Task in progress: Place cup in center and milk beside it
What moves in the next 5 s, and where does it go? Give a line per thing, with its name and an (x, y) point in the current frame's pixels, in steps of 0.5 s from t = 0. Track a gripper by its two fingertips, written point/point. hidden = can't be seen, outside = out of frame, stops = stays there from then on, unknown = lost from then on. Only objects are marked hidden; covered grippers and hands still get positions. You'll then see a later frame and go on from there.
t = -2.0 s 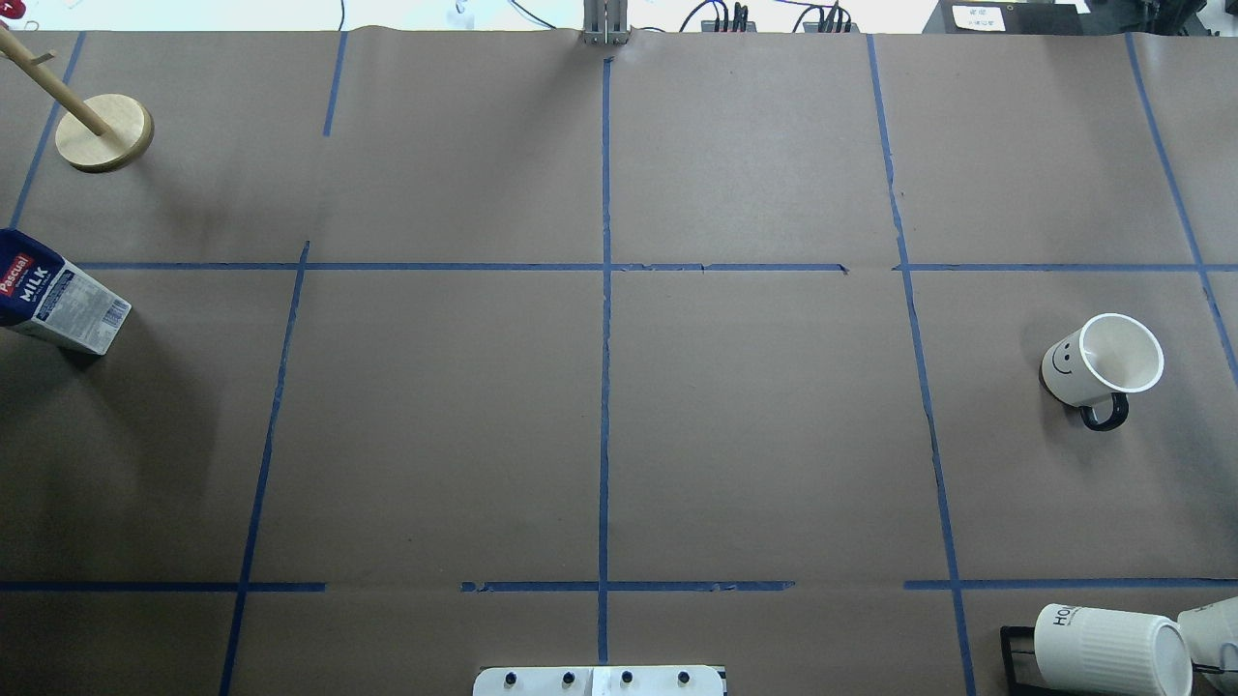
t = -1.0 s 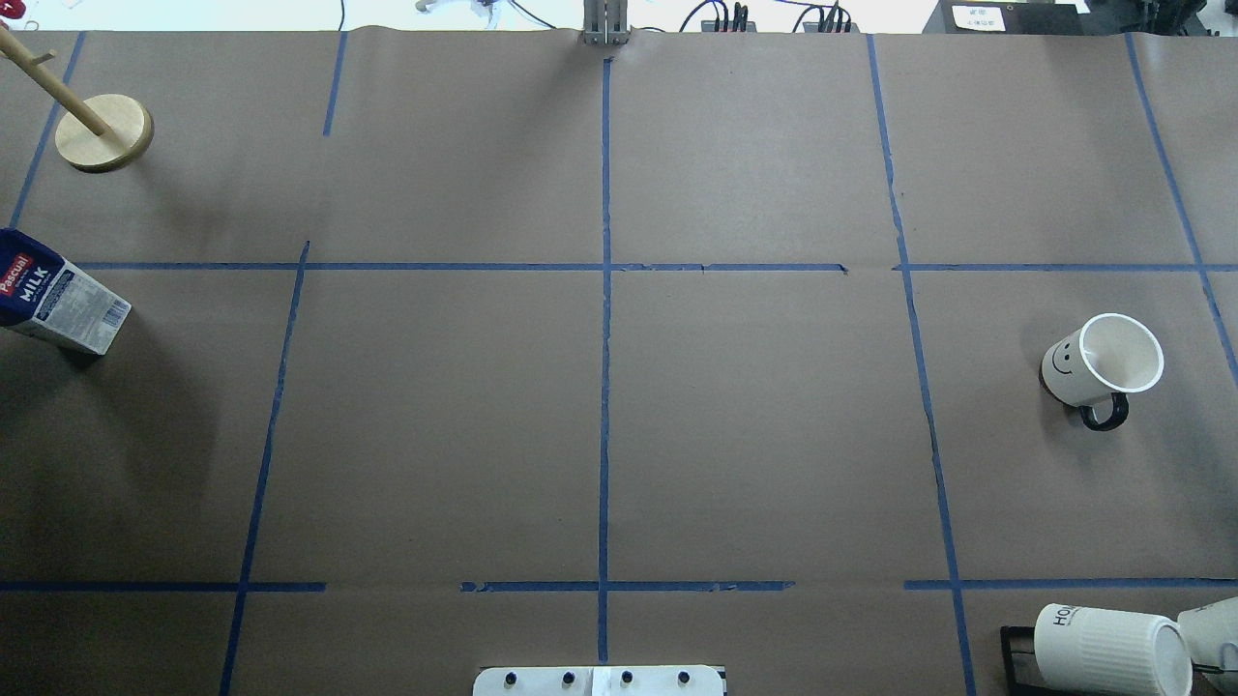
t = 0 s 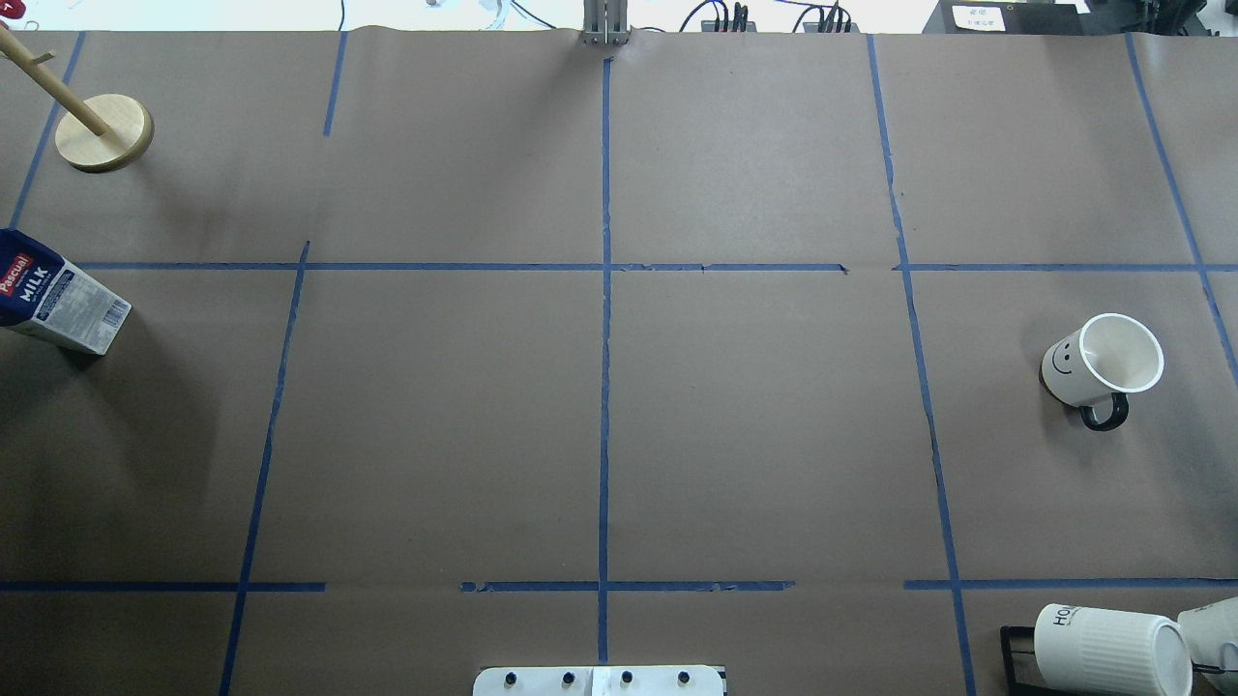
white mug with black handle: (1103, 365) (1103, 365) (1094, 362) (1068, 353) (1042, 343) (960, 317) (827, 291) (701, 294) (628, 296) stops
robot's right gripper: outside (1232, 272)/outside (1150, 329)/(1218, 327) (1123, 350)/(1180, 347) (1120, 354)/(1125, 354) (966, 291)/(970, 291) (749, 277)/(753, 277) (674, 295)/(678, 295) (661, 293)/(666, 294) (658, 289)/(677, 292) (695, 238)/(764, 252)

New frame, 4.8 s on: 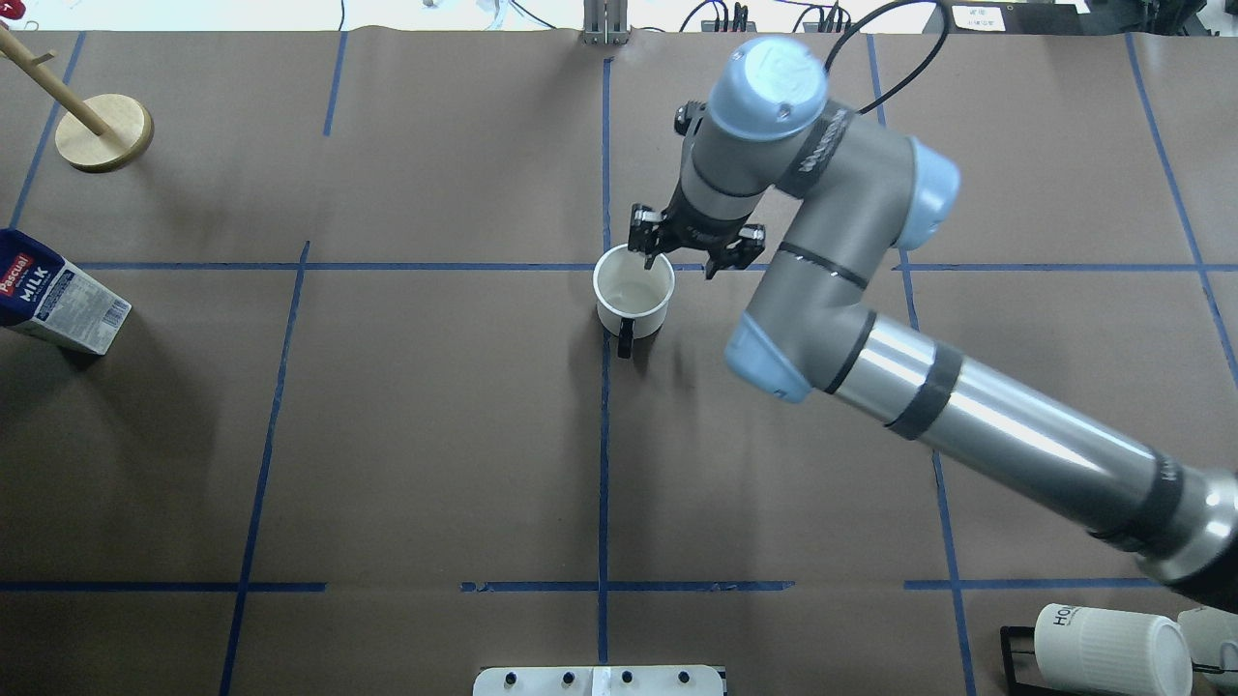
blue and white milk carton: (54, 294) (54, 294) (55, 292) (58, 286) (61, 279) (80, 244) (296, 227) (495, 251) (546, 262) (555, 267) (555, 269)
robot's left gripper: outside outside outside/(8, 255) outside/(37, 277) outside/(45, 285) (39, 232)/(69, 237) (276, 206)/(309, 203) (496, 227)/(530, 222) (539, 244)/(572, 241) (541, 242)/(580, 237) (510, 207)/(591, 196)
robot's right gripper: (655, 266)/(703, 274) (759, 241)/(831, 253) (785, 237)/(857, 247) (785, 237)/(857, 247) (787, 239)/(859, 249) (798, 234)/(870, 244) (932, 222)/(1006, 226) (1042, 221)/(1115, 218) stops

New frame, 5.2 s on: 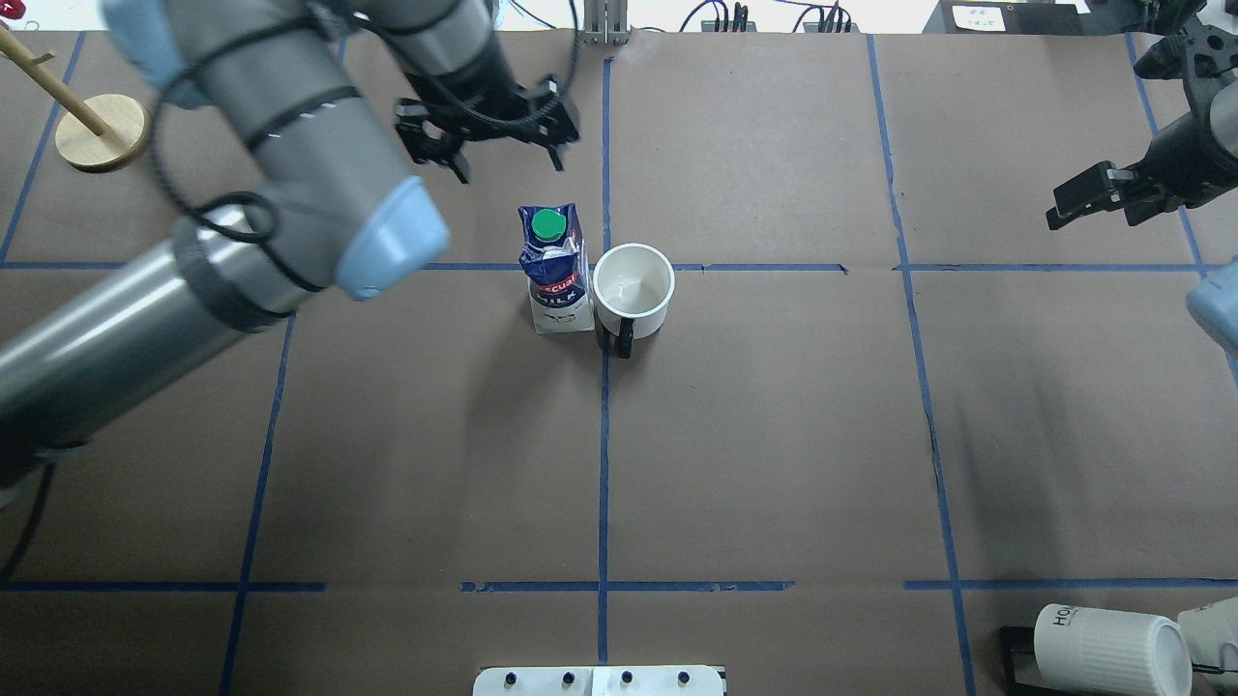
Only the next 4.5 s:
robot's left gripper: (472, 179)/(556, 165) (249, 162)/(331, 162) outside/(28, 168) outside outside outside outside outside outside outside
robot's right gripper: (1052, 222)/(1125, 218) (1123, 206)/(1198, 203) outside outside outside outside outside outside outside outside

